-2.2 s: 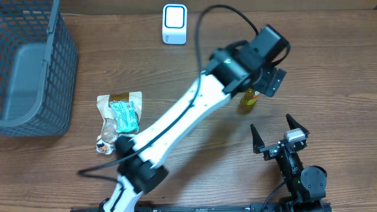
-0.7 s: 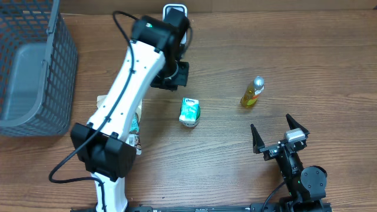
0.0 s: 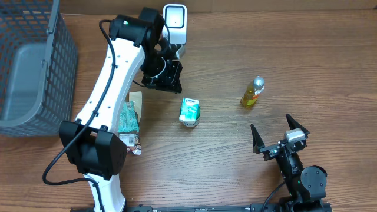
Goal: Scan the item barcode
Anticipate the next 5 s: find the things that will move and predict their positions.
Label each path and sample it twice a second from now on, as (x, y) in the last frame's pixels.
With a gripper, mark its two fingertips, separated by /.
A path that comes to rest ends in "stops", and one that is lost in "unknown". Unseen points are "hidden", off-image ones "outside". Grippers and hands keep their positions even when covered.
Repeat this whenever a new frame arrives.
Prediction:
robot's left gripper: (180, 91)/(181, 91) (182, 91)/(182, 91) (177, 93)/(177, 93) (176, 94)/(176, 94) (177, 97)/(185, 98) (179, 109)/(188, 109) (177, 111)/(187, 110) (178, 113)/(187, 112) stops

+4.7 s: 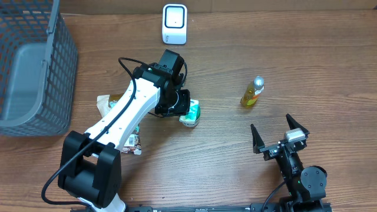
small teal tissue pack: (189, 110) (187, 108) (183, 104) (151, 102) hidden hidden hidden hidden hidden hidden hidden
robot's left gripper: (181, 113)/(187, 113) (184, 113)/(184, 113) (177, 104)/(177, 104) (140, 98)/(140, 98) (138, 93)/(138, 93) (137, 97)/(137, 97) (138, 105)/(138, 105) (140, 105)/(140, 105) stops

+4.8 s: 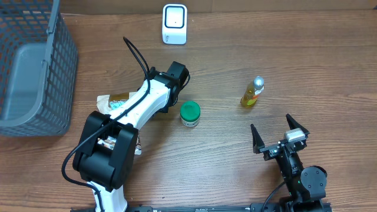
small teal tissue pack: hidden hidden hidden hidden hidden hidden hidden (154, 97) (153, 97) (149, 98) (146, 99)
robot's left gripper: (142, 104)/(142, 104) (142, 104)/(142, 104) (142, 104)/(143, 104) (143, 103)/(143, 103) (143, 103)/(143, 104) (142, 104)/(142, 104) (138, 104)/(138, 104) (154, 100)/(154, 100) (151, 100)/(151, 100) (146, 101)/(147, 101) (144, 101)/(144, 101)

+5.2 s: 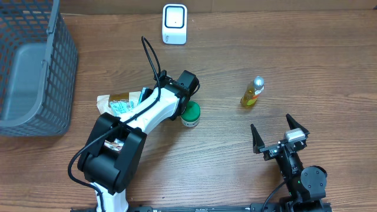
small teal tissue pack: (145, 99) (145, 99) (144, 99) (141, 101) (141, 102) hidden (145, 107) stops
robot's left gripper: (143, 102)/(144, 102) (143, 102)/(144, 102) (143, 102)/(144, 102) (140, 104)/(145, 105) (140, 107)/(149, 110) (139, 89)/(160, 92) (129, 102)/(151, 102) (131, 104)/(158, 104) (134, 102)/(162, 104) stops

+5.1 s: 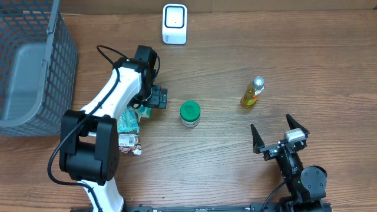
robot's left gripper: (134, 105)/(161, 106) (134, 106)/(161, 108) (140, 106)/(156, 108) (142, 107)/(154, 108) (145, 104)/(154, 105) (143, 105)/(155, 106) (145, 105)/(153, 105) (145, 105)/(153, 105) (149, 106)/(153, 106) stops

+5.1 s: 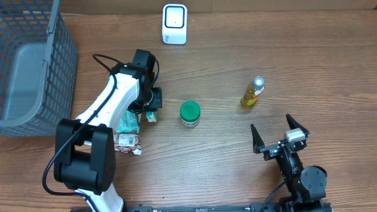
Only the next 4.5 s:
robot's left gripper: (151, 109)/(155, 109) (155, 110)/(160, 110) (147, 106)/(163, 105) (142, 89)/(167, 88) (172, 93)/(196, 104) (178, 105)/(201, 118) (177, 107)/(198, 117) (176, 111)/(193, 114) (172, 112)/(193, 113) (172, 113)/(193, 114)

